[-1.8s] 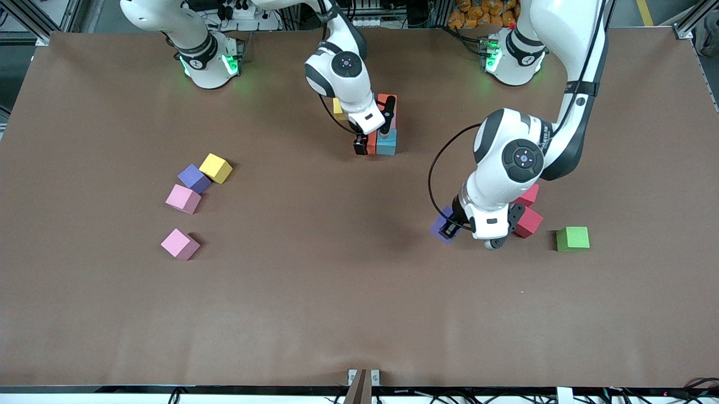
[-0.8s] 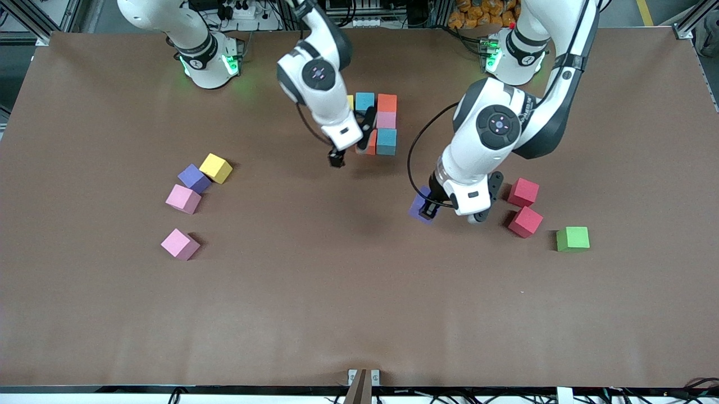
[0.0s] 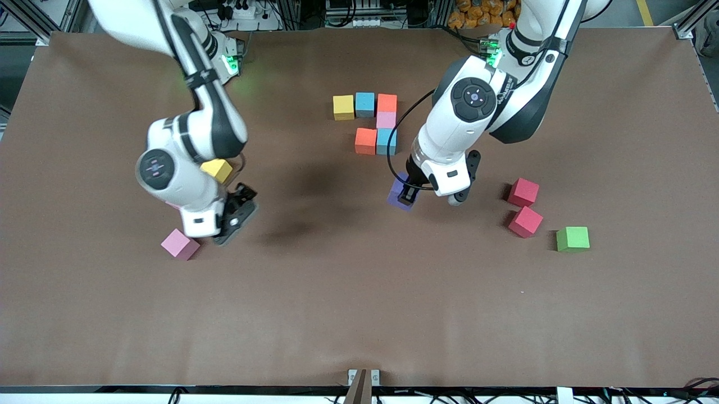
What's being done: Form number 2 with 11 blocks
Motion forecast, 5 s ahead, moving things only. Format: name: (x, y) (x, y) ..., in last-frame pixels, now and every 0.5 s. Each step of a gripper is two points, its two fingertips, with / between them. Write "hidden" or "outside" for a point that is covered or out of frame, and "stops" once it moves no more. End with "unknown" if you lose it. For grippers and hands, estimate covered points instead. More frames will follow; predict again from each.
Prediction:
purple block: (402, 192) (395, 193) (369, 174) (344, 156) (333, 151) (331, 149) (334, 146) (338, 144) stops
pink block: (180, 245) (180, 245) (181, 245) (183, 246) (184, 247) (186, 253) (200, 254) (220, 250) (233, 246) (241, 245) (258, 232)
robot's left gripper: (402, 200)/(409, 183) (396, 201)/(401, 183) (363, 181)/(368, 164) (342, 160)/(347, 145) (331, 154)/(335, 139) (329, 153)/(330, 138) (335, 151)/(335, 136) (338, 149)/(338, 134) stops
robot's right gripper: (231, 229)/(254, 205) (164, 252)/(190, 230) (150, 256)/(177, 238) (164, 255)/(190, 238) (171, 256)/(192, 242) (177, 261)/(192, 250) (191, 262)/(207, 252) (212, 257)/(228, 249) (225, 253)/(242, 247) (232, 250)/(250, 245) (245, 242)/(263, 240)

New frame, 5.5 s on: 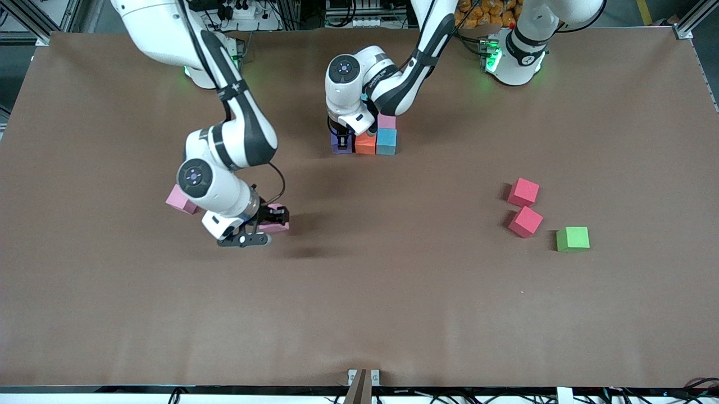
pink block: (273, 219) (291, 200) (297, 193) (297, 193) (296, 194) (296, 194) (312, 186) (334, 172) (340, 165) stops
robot's left gripper: (342, 146)/(342, 132) (343, 146)/(343, 132) (345, 145)/(344, 131) (346, 146)/(346, 130) (345, 148)/(346, 123) (340, 140)/(342, 114) (375, 157)/(381, 127) (449, 189)/(462, 160) (518, 202)/(541, 178) (533, 202)/(565, 187) (536, 212)/(569, 205)
robot's right gripper: (265, 224)/(283, 223) (282, 204)/(299, 203) (289, 196)/(307, 196) (288, 197)/(306, 197) (287, 198)/(304, 198) (286, 198)/(304, 199) (303, 189)/(320, 191) (325, 174)/(342, 176) (334, 165)/(350, 167) stops

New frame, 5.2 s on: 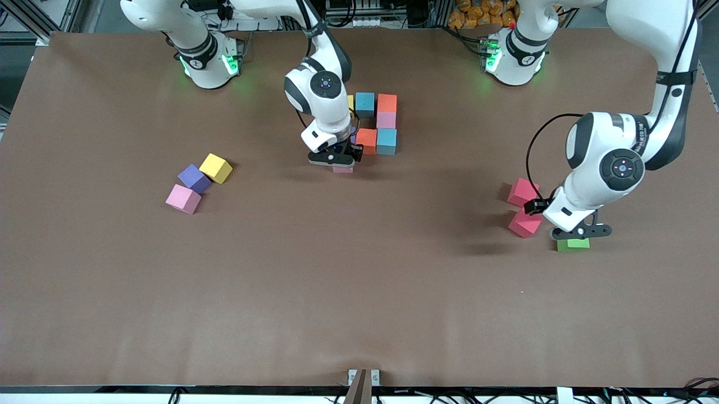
red block: (526, 222) (526, 222) (526, 222) (526, 222) (525, 222) (522, 223) (511, 225) (470, 227) (421, 224) (387, 219) (370, 205)
robot's left gripper: (533, 213)/(566, 210) (524, 207)/(556, 213) (521, 206)/(552, 218) (519, 209)/(549, 221) (519, 213)/(548, 224) (515, 215)/(540, 223) (506, 220)/(524, 226) (465, 223)/(482, 226) (412, 219)/(429, 219) (376, 214)/(393, 213) (354, 194)/(371, 192)
robot's right gripper: (334, 163)/(350, 165) (326, 162)/(353, 166) (325, 167)/(352, 172) (303, 187)/(331, 190) (239, 207)/(270, 205) (189, 214)/(219, 211) (149, 206)/(176, 209) (153, 199)/(176, 207) (172, 199)/(194, 208) (179, 194)/(201, 202) (186, 200)/(200, 204)

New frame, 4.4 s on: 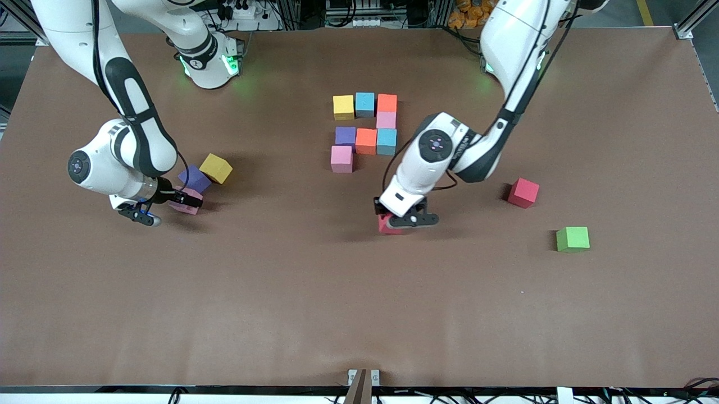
red block: (391, 222) (373, 208) (357, 194) (350, 186) (347, 183) (344, 181) (342, 180) stops
pink block: (187, 201) (185, 210) (182, 221) (190, 227) (200, 229) (204, 229) (207, 229) (214, 230) (232, 228) (267, 223) (313, 207)
robot's left gripper: (383, 217)/(400, 216) (356, 196)/(373, 194) (346, 188)/(363, 186) (340, 181)/(356, 179) (337, 177)/(353, 174) (335, 179)/(350, 177) (331, 175)/(347, 173) (328, 176)/(355, 175) (325, 181)/(355, 178) (366, 192)/(401, 182) (450, 204)/(486, 187)
robot's right gripper: (178, 195)/(200, 203) (187, 198)/(201, 201) (179, 216)/(195, 218) (188, 224)/(204, 224) (196, 226)/(213, 225) (201, 225)/(217, 224) (200, 225)/(217, 224) (209, 225)/(226, 223) (220, 229)/(237, 226) (252, 225)/(270, 219) (303, 209)/(320, 199)

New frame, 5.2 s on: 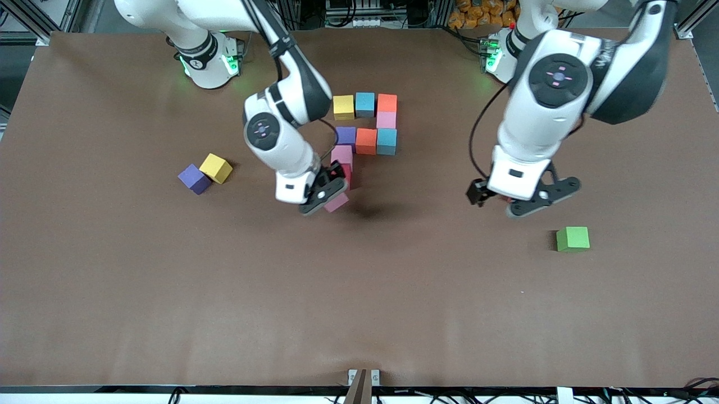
pink block: (334, 199) (366, 183) (366, 182) (364, 179) stops
robot's left gripper: (480, 204)/(517, 188) (524, 202)/(562, 193) (536, 192)/(573, 192) (535, 187)/(568, 195) (528, 184)/(559, 194) (516, 187)/(545, 197) (513, 188)/(541, 198) (521, 191)/(540, 197) (524, 196)/(543, 199) (537, 194)/(556, 191) (540, 202)/(556, 192)
robot's right gripper: (323, 198)/(339, 186) (354, 186)/(365, 171) (360, 190)/(364, 173) (358, 187)/(359, 170) (357, 186)/(358, 169) (355, 187)/(356, 170) (354, 187)/(355, 170) (354, 186)/(356, 170) (354, 190)/(357, 165) (356, 190)/(360, 164) (356, 185)/(360, 157)

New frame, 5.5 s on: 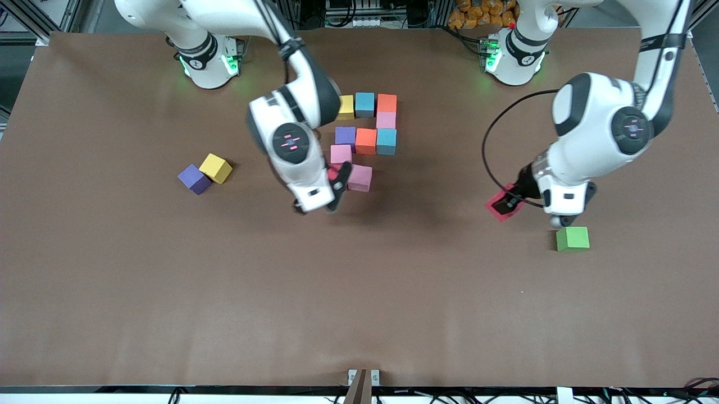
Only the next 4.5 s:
red block: (506, 203) (458, 204) (417, 198) (395, 194) (387, 190) (384, 186) (383, 183) stops
robot's left gripper: (494, 208)/(508, 193) (447, 212)/(455, 194) (412, 205)/(415, 186) (390, 202)/(390, 183) (383, 198)/(381, 180) (383, 195)/(380, 177) (379, 190)/(378, 172) (379, 190)/(378, 171) (374, 196)/(375, 169) (361, 184)/(364, 157)
robot's right gripper: (305, 206)/(318, 177) (216, 236)/(242, 209) (129, 240)/(168, 224) (50, 227)/(91, 221) (47, 218)/(84, 211) (65, 213)/(101, 212) (78, 204)/(117, 206) (72, 201)/(112, 204) (71, 191)/(111, 193) (93, 144)/(133, 143)

